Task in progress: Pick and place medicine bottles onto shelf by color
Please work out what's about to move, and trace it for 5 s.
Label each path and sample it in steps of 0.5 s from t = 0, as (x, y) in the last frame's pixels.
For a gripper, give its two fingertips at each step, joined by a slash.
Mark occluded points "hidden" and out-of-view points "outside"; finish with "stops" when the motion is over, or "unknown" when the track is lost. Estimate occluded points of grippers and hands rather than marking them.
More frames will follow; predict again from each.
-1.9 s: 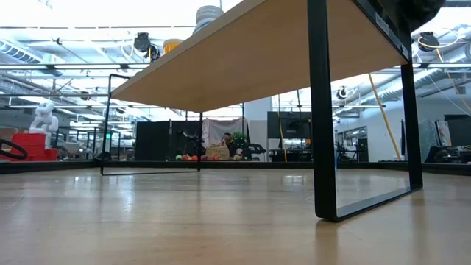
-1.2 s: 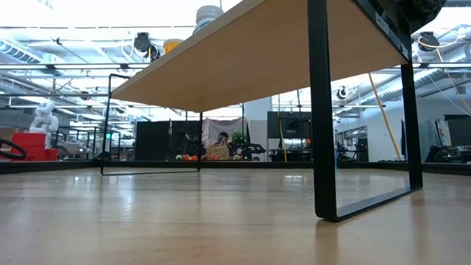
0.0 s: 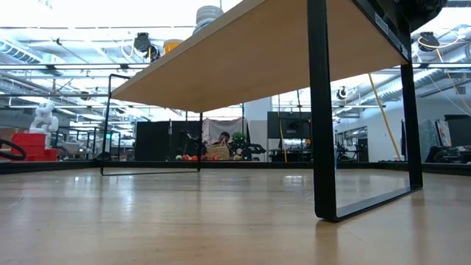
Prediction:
robot's left gripper: outside outside outside outside (256, 11)/outside (249, 23)/(265, 10) (246, 34)/(266, 18) (246, 26)/(267, 7) outside outside outside
robot's right gripper: outside outside outside outside outside outside outside outside outside outside/(320, 17) (328, 52)/(331, 60)

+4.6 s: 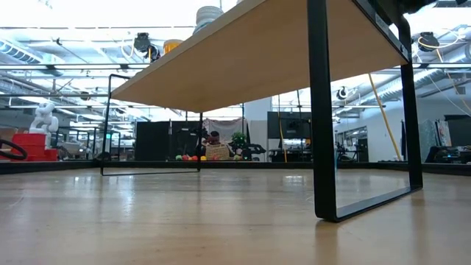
clear blue medicine bottle: (330, 156) (330, 156) (330, 156) (330, 156) (330, 156) (330, 156) (330, 156) (330, 155) (332, 136) (341, 106) hidden
robot's left gripper: outside outside (149, 7)/outside (149, 7)/outside (149, 7)/outside (150, 6)/outside (150, 6)/outside (150, 6)/outside (150, 4)/outside stops
robot's right gripper: (331, 9)/(322, 29) (328, 66)/(333, 71) (314, 112)/(320, 115) (319, 128)/(323, 128) (322, 130)/(326, 128) (325, 144)/(329, 141) (328, 145)/(331, 143) (328, 144)/(331, 143) (328, 123)/(331, 124) (338, 92)/(341, 96) (339, 47)/(341, 55)

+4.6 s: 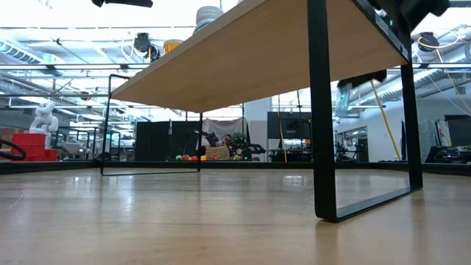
robot's left gripper: (151, 3)/outside (152, 1)/outside (152, 2)/outside (163, 5)/outside outside outside outside outside outside outside outside
robot's right gripper: (339, 83)/(342, 88) (342, 39)/(344, 47) outside/(339, 2) outside outside outside/(330, 8) outside/(331, 8) outside/(328, 11) outside/(326, 11) outside/(317, 4) outside

